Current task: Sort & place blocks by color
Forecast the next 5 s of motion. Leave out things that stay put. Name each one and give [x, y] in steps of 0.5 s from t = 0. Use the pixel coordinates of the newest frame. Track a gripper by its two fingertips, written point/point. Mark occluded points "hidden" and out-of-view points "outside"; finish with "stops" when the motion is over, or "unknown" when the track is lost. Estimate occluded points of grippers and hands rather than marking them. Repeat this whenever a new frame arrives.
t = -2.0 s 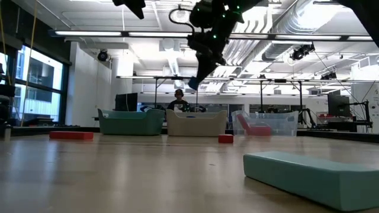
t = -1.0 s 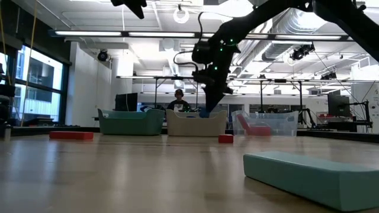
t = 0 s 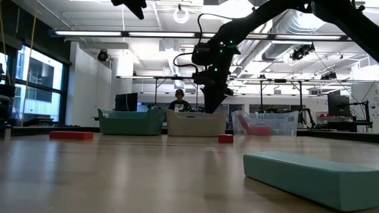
long red block: [71, 135] [71, 135] [71, 135] [71, 135] [71, 135] [71, 135] [71, 135] [71, 135] [71, 135] [75, 135] [79, 135]
robot's left gripper: [143, 14]/[145, 9] [139, 20]/[141, 15] [127, 29]/[127, 24] [98, 74]/[95, 72] [78, 96]/[72, 96] [71, 118]/[61, 118] [74, 124]/[64, 125] [70, 129]/[58, 129] [68, 135]/[56, 136] [70, 137]/[62, 137] [65, 137]/[65, 137]
robot's right gripper: [207, 112]/[210, 113] [201, 89]/[205, 90] [203, 76]/[206, 78] stops

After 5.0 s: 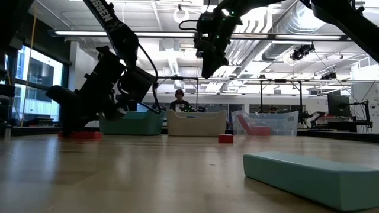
long red block: [79, 135] [88, 128] [118, 101] [149, 69] [156, 59] [157, 59] [162, 57] [165, 55] [162, 57] [157, 60] [156, 61]
robot's left gripper: [65, 137]/[65, 137] [72, 130]/[72, 130] [108, 106]/[108, 106] [142, 79]/[142, 79] [150, 69]/[150, 69] [150, 69]/[150, 69] [159, 65]/[159, 65] [160, 66]/[160, 66] [155, 69]/[155, 69] [151, 70]/[151, 70] [149, 72]/[149, 72]
robot's right gripper: [203, 77]/[206, 78] [202, 73]/[205, 76] [197, 52]/[201, 56] [198, 32]/[201, 38] [213, 26]/[216, 32] [226, 19]/[227, 23] [268, 28]/[268, 32] [265, 26]/[267, 34] [236, 27]/[239, 36] [205, 31]/[212, 47] [184, 37]/[191, 54]

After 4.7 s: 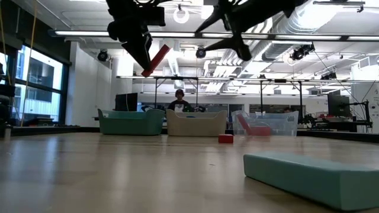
long red block: [156, 61] [156, 61] [156, 61] [156, 62] [157, 61] [162, 69] [181, 114] [209, 134] [214, 136] stops
robot's right gripper: [195, 34]/[203, 50] [177, 34]/[184, 51] [169, 44]/[177, 59] [162, 45]/[170, 62] [160, 47]/[167, 64] [148, 43]/[156, 60] [153, 48]/[161, 63] [169, 73]/[180, 84] [191, 92]/[203, 99] [203, 100]/[212, 104] [216, 103]/[218, 106]

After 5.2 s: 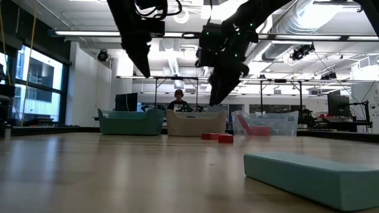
long red block: [214, 136] [214, 136] [214, 136] [220, 137] [222, 123] [227, 106] [241, 82] [256, 82] [263, 93] [266, 111] [271, 122]
robot's left gripper: [148, 76]/[148, 77] [148, 76]/[149, 76] [148, 76]/[149, 76] [148, 76]/[149, 76] [148, 76]/[149, 76] [148, 76]/[149, 76] [148, 76]/[149, 76] [152, 75]/[154, 75] [166, 67]/[169, 66] [170, 64]/[173, 63] [170, 64]/[173, 63]
robot's right gripper: [217, 105]/[212, 106] [217, 126]/[207, 123] [217, 141]/[207, 137] [217, 142]/[213, 141] [213, 133]/[213, 132] [215, 108]/[217, 108] [231, 78]/[234, 78] [251, 75]/[255, 75] [253, 85]/[258, 85] [256, 109]/[260, 109] [262, 122]/[266, 122]

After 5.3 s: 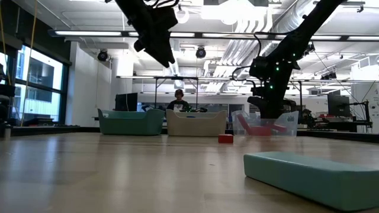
robot's left gripper: [170, 64]/[173, 63] [170, 64]/[173, 63] [170, 64]/[173, 63] [169, 65]/[173, 64] [170, 65]/[176, 62] [176, 59]/[178, 56] [184, 43]/[183, 39] [178, 30]/[180, 16] [167, 10]/outside [143, 16]/outside [115, 44]/[110, 30]
robot's right gripper: [263, 125]/[267, 125] [265, 129]/[269, 129] [264, 129]/[271, 129] [264, 115]/[272, 115] [268, 105]/[277, 105] [260, 86]/[269, 88] [253, 71]/[263, 75] [257, 57]/[267, 64] [267, 38]/[275, 50] outside/[240, 10] outside

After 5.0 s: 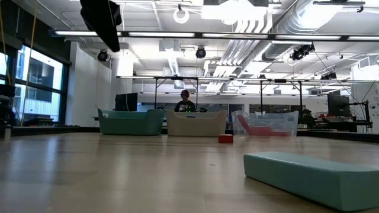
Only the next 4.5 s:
robot's left gripper: [115, 44]/[110, 30] [114, 62]/[109, 57] [121, 67]/[115, 63] [123, 69]/[118, 66] [115, 74]/[110, 73] stops
robot's right gripper: outside outside outside outside outside outside/[270, 26] [271, 72]/[323, 97] [280, 142]/[338, 157] [303, 184]/[362, 191] outside

